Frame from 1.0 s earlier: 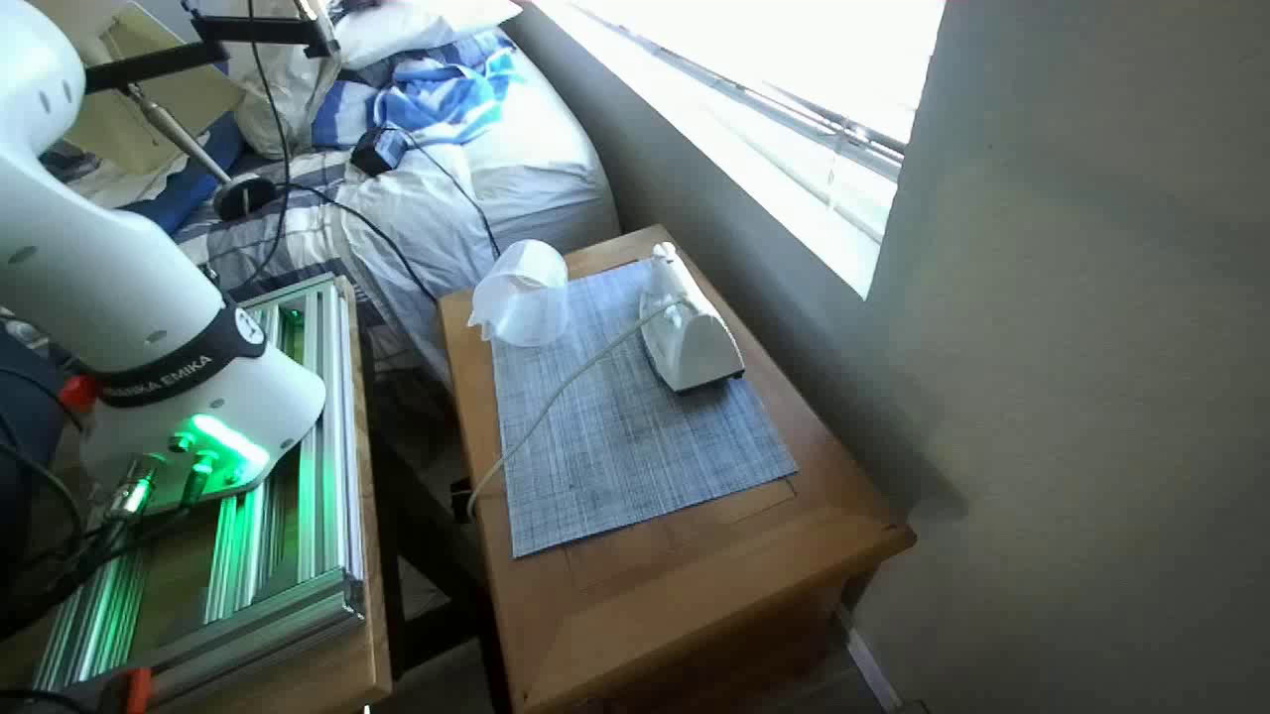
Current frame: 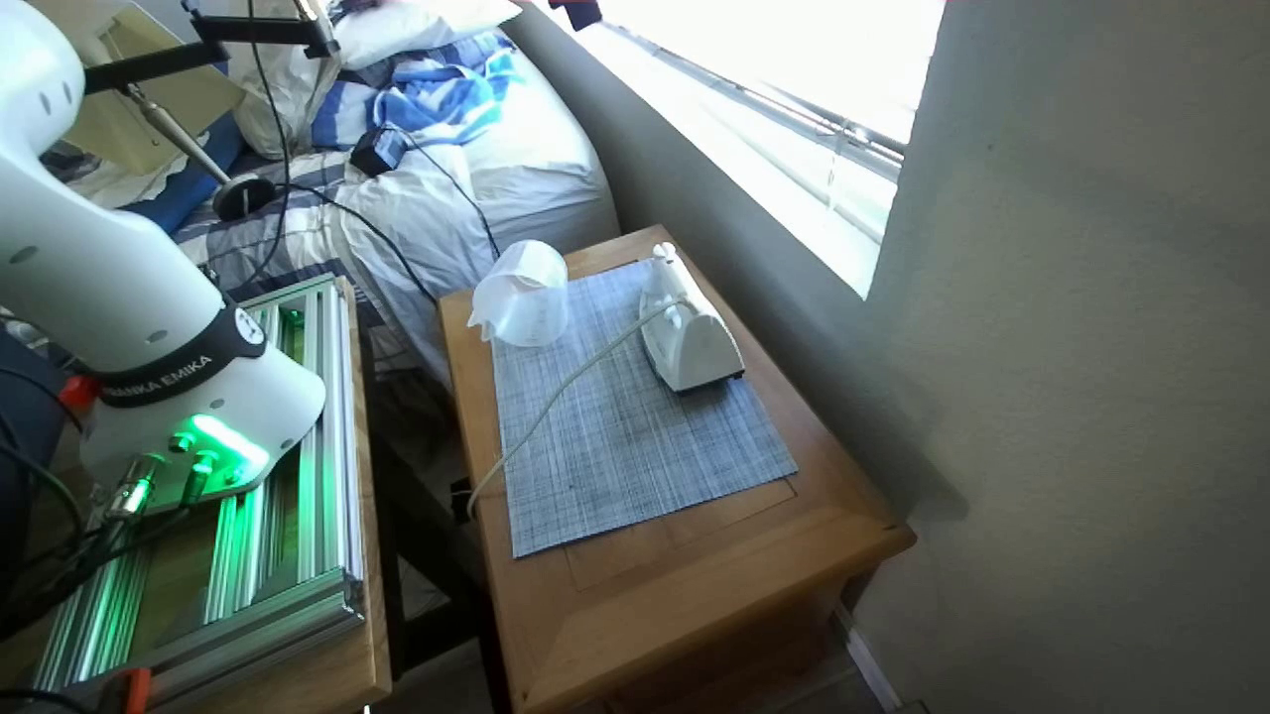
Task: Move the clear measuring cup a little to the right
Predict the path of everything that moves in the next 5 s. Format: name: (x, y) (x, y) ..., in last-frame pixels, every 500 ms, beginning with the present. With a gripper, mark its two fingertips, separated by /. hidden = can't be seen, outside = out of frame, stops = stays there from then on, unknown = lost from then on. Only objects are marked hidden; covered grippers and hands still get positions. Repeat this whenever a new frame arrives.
clear measuring cup: (520, 294) (520, 294) (520, 294) (520, 294) (520, 294) (520, 294) (520, 294) (521, 295) (527, 303) (535, 309) (530, 318)
gripper: (590, 23)/(567, 4) (551, 183)/(542, 121) (536, 238)/(531, 166) (518, 271)/(512, 203) (511, 270)/(504, 203) (488, 287)/(483, 224) (490, 299)/(487, 238) (504, 294)/(503, 259) (521, 270)/(520, 257) (536, 261)/(535, 257) (535, 284)/(535, 280)

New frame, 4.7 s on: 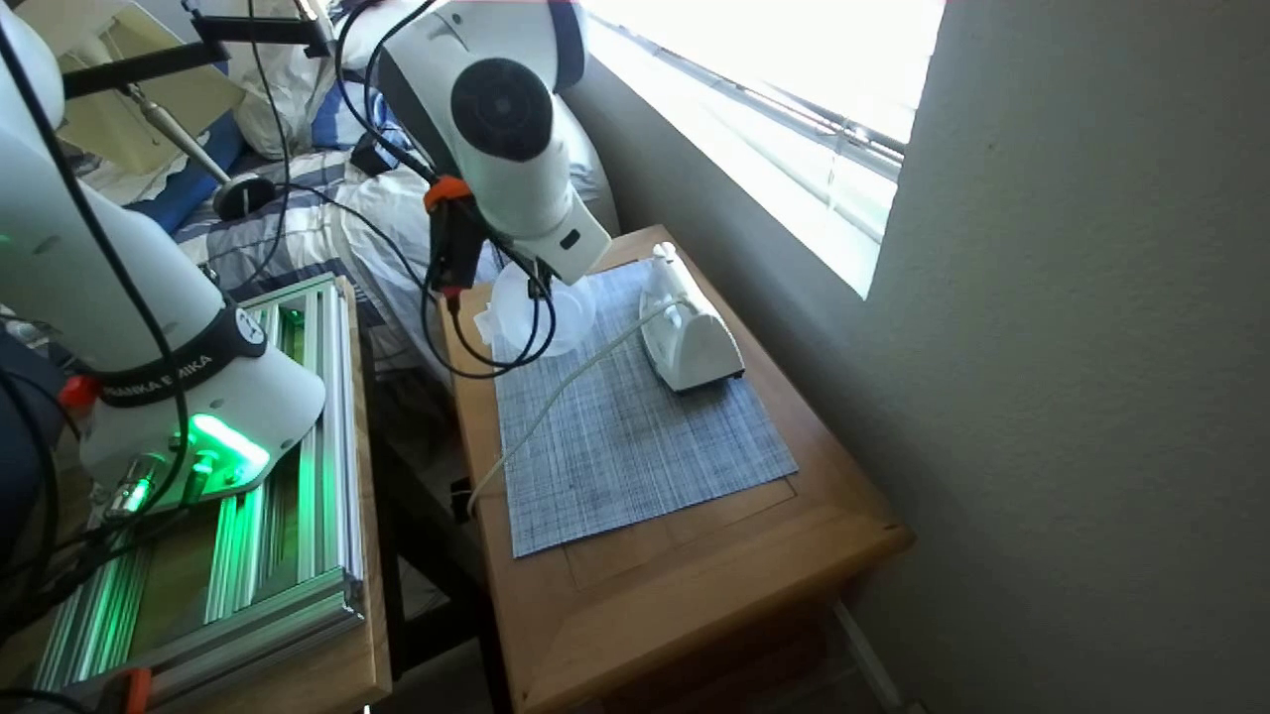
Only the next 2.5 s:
clear measuring cup: (538, 309) (523, 326) (526, 338) stops
gripper: (541, 272)/(540, 268) (520, 295)/(520, 292) (525, 304)/(523, 294) (557, 269)/(549, 246) (548, 218)/(545, 187) (532, 191)/(535, 157)

